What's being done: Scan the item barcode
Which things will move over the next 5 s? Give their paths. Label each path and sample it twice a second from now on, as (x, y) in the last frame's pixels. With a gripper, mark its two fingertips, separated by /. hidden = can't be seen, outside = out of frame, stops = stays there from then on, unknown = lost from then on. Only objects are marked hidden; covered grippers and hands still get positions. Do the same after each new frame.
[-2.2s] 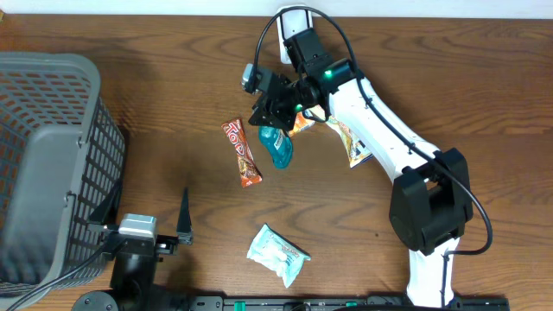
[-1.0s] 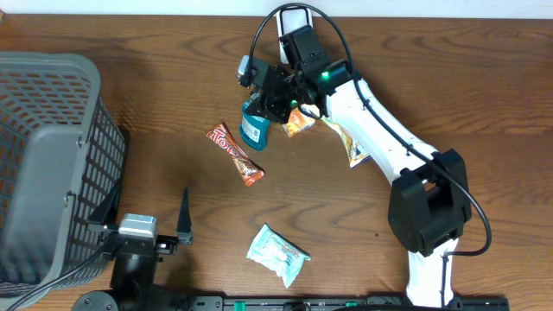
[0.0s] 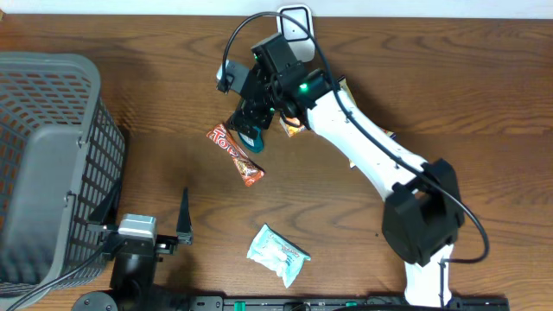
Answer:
teal mouthwash bottle: (247, 129) (247, 129) (247, 129) hidden hidden hidden (252, 125) (254, 124) (255, 124) stops
robot's right gripper: (227, 125)/(244, 88) (236, 102)/(274, 83) (222, 128)/(260, 110) (220, 133)/(255, 110) (223, 125)/(250, 107) (226, 124)/(253, 107) (226, 121)/(261, 99) (233, 124)/(268, 102) (241, 116)/(277, 98) (248, 111)/(256, 107) (251, 115)/(260, 110)

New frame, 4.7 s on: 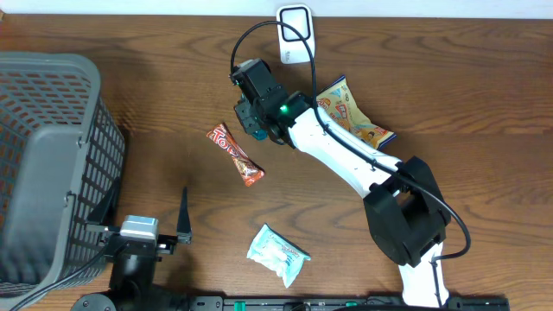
teal mouthwash bottle: (256, 119) (272, 125) (294, 137) (297, 158) (297, 163) (308, 129) hidden (311, 18) (310, 15) (324, 16) hidden
robot's right gripper: (246, 108)/(254, 104) (264, 120)/(273, 117) (303, 116)/(313, 114) (297, 165)/(301, 159) (299, 160)/(301, 153) (307, 115)/(316, 109) (309, 52)/(320, 47) (301, 6)/(311, 2) (287, 15)/(294, 11) (361, 16)/(366, 12) (477, 79)/(486, 75)

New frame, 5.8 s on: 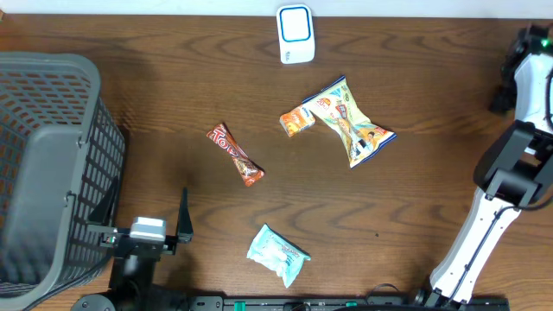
yellow snack bag: (349, 123) (349, 123) (349, 123) (349, 123) (339, 128) (323, 137) (286, 161) (268, 175) (264, 181) (268, 193) (275, 195)
robot's right gripper: (511, 108)/outside (410, 46)/(464, 49) (329, 111)/(363, 99) (329, 129)/(355, 116) (350, 124)/(350, 123) (311, 133)/(311, 132) (281, 162)/(281, 162) (272, 183)/(272, 182) (270, 184)/(270, 184) (270, 199)/(270, 199) (274, 204)/(274, 204)

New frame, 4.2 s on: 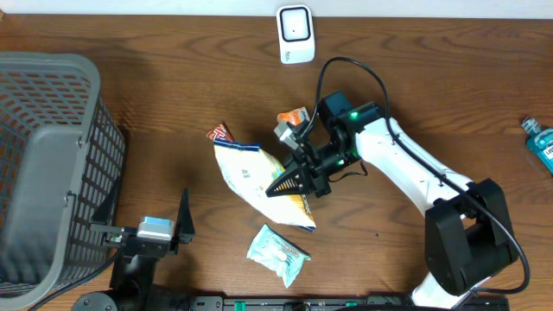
yellow snack bag: (262, 184) (271, 196) (281, 186) (299, 141) (306, 112) (313, 83) (326, 64) (383, 84) (496, 124) (523, 154) (523, 154)
robot's right gripper: (266, 191)/(266, 191) (273, 204)/(272, 204) (279, 189)/(279, 189) (300, 126)/(300, 126) (321, 78)/(321, 78) (313, 48)/(313, 48) (317, 58)/(318, 57) (387, 77)/(387, 77) (503, 124)/(503, 124) (505, 135)/(546, 153) (441, 47)/(480, 70)

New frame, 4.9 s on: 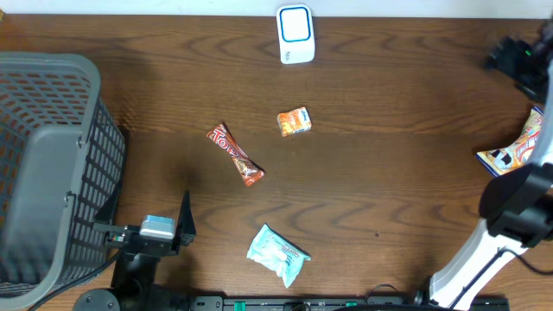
small orange packet: (294, 122) (294, 122) (294, 122) (294, 122) (293, 126) (291, 140) (286, 153) (297, 207) (298, 233) (293, 191) (296, 89)
robot's right gripper: (477, 58)/(517, 83) (302, 90)/(331, 78) (288, 118)/(308, 107) (293, 115)/(308, 107) (298, 118)/(298, 118) (306, 136)/(306, 136) (299, 147)/(299, 147) (305, 203)/(305, 203) (306, 235)/(306, 235) (302, 188)/(302, 188) (304, 73)/(304, 73)

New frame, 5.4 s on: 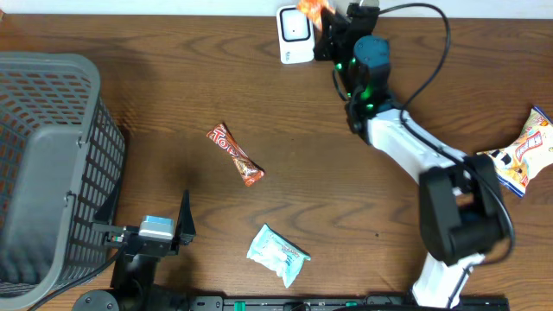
yellow snack bag: (523, 154) (523, 154) (523, 154) (523, 154) (523, 154) (533, 162) stops
small orange packet: (314, 10) (301, 4) (292, 7) hidden hidden (516, 134) stops
robot's right gripper: (325, 9)/(325, 9) (311, 9)/(311, 9) (300, 12)/(300, 12) (346, 21)/(346, 21) (496, 76)/(496, 76) (512, 117)/(548, 134) (421, 39)/(461, 51) (250, 126)/(282, 109) (226, 154)/(246, 134) (228, 160)/(231, 155) (243, 169)/(243, 169)

